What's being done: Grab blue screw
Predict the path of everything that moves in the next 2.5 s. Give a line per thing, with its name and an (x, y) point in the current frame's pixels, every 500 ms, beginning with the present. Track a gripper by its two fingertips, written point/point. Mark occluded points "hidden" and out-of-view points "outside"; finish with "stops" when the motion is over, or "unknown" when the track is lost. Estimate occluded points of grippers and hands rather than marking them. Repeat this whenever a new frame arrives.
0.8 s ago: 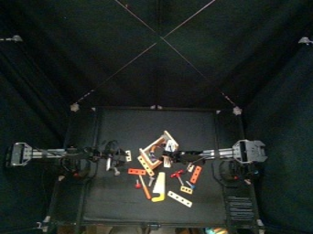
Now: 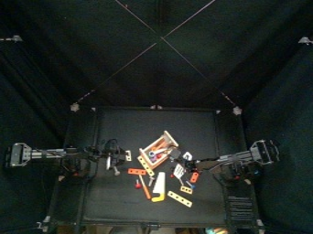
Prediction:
robot's right gripper: (167, 170)/(172, 161) (177, 173)/(184, 166) (182, 178)/(191, 172) (186, 187)/(195, 180) (187, 190)/(195, 184) (186, 190)/(194, 184)

